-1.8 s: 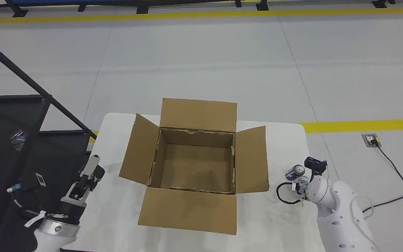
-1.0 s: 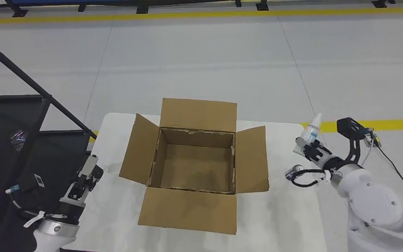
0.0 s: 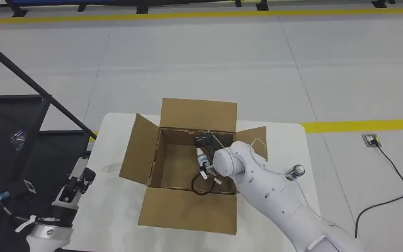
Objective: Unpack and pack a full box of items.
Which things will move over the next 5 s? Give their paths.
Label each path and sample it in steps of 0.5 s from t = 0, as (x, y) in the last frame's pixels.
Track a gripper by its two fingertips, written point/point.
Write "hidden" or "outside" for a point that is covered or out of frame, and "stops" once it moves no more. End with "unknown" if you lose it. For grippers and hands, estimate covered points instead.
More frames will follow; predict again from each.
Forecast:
white spray bottle: (203, 161) (192, 169) (181, 176) stops
metal aerosol can: (295, 173) (295, 173) hidden (295, 173) (295, 173) (295, 171) (286, 154) (247, 146) (210, 165) hidden hidden
robot's left gripper: (86, 170)/(83, 158) (86, 170)/(83, 158) (86, 170)/(83, 158) (86, 170)/(83, 158) (86, 170)/(83, 158) (86, 170)/(83, 158) (86, 170)/(83, 158) (86, 170)/(83, 158) (86, 170)/(83, 158) (85, 169)/(82, 157) (93, 161)/(101, 149)
robot's right gripper: (201, 170)/(209, 167) (194, 168)/(214, 161) (212, 156)/(243, 146) (288, 139)/(327, 153) (288, 159)/(326, 173) (287, 166)/(316, 176) (298, 144)/(307, 148) (232, 143)/(242, 142) (204, 163)/(213, 160) (193, 167)/(218, 157) (192, 154)/(225, 145)

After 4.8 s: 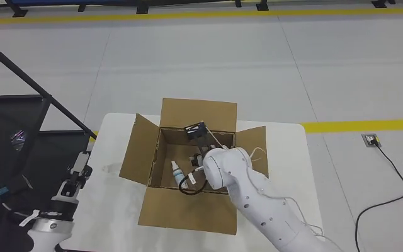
brown cardboard box: (195, 165) (196, 165) (196, 165) (194, 165) (193, 166) (193, 166) (193, 166) (193, 166) (193, 163) (195, 153) (194, 159)
robot's left gripper: (82, 165)/(85, 153) (114, 157)/(126, 150) (137, 161)/(154, 157) (149, 167)/(169, 163) (149, 169)/(170, 162) (148, 170)/(170, 162) (124, 169)/(139, 162) (129, 207)/(145, 214) (145, 211)/(153, 223) (144, 187)/(151, 186) (149, 179)/(162, 173)
robot's right gripper: (188, 160)/(215, 151) (222, 151)/(262, 145) (263, 147)/(287, 156) (238, 157)/(256, 159) (216, 165)/(232, 162) (204, 166)/(224, 165) (205, 166)/(227, 161) (224, 139)/(237, 144) (240, 109)/(248, 124) (226, 108)/(234, 122) (241, 109)/(237, 120)

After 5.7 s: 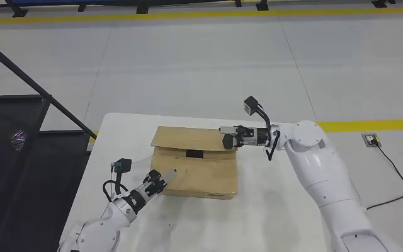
clear packing tape strip: (133, 165) (133, 165) (133, 165) (131, 164) (127, 160) (123, 156) (119, 152) (112, 147) (132, 159) (135, 161) (129, 153)
robot's left gripper: (157, 175)/(176, 170) (158, 173)/(177, 168) (124, 167)/(133, 153) (118, 172)/(128, 155) (127, 183)/(128, 157) (136, 169)/(132, 144) (117, 152)/(109, 131) (119, 150)/(115, 130) (126, 173)/(124, 150) (143, 165)/(143, 140) (144, 152)/(137, 128)
robot's right gripper: (220, 129)/(224, 142) (215, 142)/(221, 156) (216, 145)/(221, 159) stops

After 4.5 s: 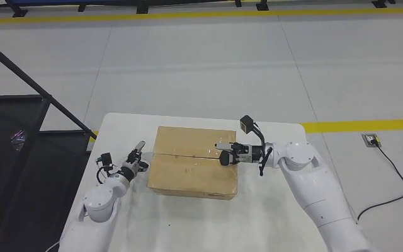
clear packing tape strip: (135, 161) (129, 153) (125, 145) (130, 140) (134, 134) (145, 133) (168, 138) (187, 146) (188, 150) stops
robot's left gripper: (143, 165)/(143, 140) (144, 152)/(137, 128) (128, 148)/(115, 126) (127, 142)/(118, 123) (139, 138)/(139, 122) (152, 141)/(159, 128) (163, 142)/(174, 131) (171, 146)/(184, 135) (141, 143)/(140, 129) (134, 155)/(131, 141) (132, 157)/(130, 143)
robot's right gripper: (216, 145)/(221, 159) (216, 145)/(221, 159) (216, 145)/(221, 159) (216, 145)/(221, 159) (216, 145)/(221, 158) (225, 144)/(227, 155) (235, 145)/(234, 156) (240, 146)/(238, 157) (231, 138)/(236, 144) (220, 133)/(233, 135) (213, 138)/(228, 136)

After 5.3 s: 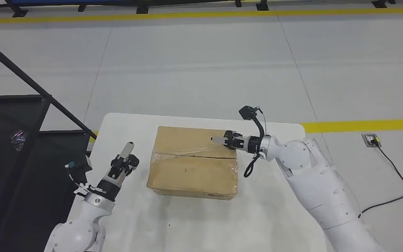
robot's right gripper: (212, 139)/(226, 137) (218, 131)/(232, 134) (208, 155)/(228, 131) (205, 169)/(227, 136) (217, 163)/(240, 132) (214, 155)/(241, 126) (211, 150)/(238, 122) (209, 143)/(238, 117) (211, 149)/(232, 121) (211, 148)/(224, 127) (208, 143)/(209, 142)

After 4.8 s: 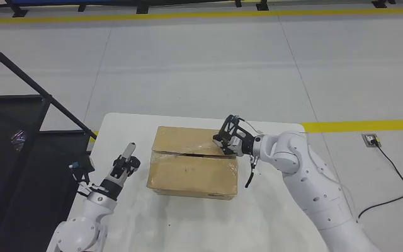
clear packing tape strip: (188, 150) (188, 151) (188, 154) (189, 156) (190, 159) stops
robot's left gripper: (134, 159)/(133, 143) (145, 154)/(145, 137) (154, 152)/(157, 136) (162, 151)/(167, 134) (165, 152)/(171, 135) (165, 152)/(170, 135) (164, 151)/(170, 134) (164, 152)/(170, 135) (161, 151)/(164, 134) (137, 152)/(135, 133) (138, 158)/(138, 139)
robot's right gripper: (212, 141)/(213, 140) (206, 148)/(206, 148) (207, 156)/(207, 156) (211, 155)/(211, 155) (211, 157)/(220, 148) (212, 155)/(216, 150) (203, 161)/(204, 161) (203, 153)/(203, 153) (211, 152)/(211, 152) (211, 151)/(211, 151) (206, 154)/(207, 154)

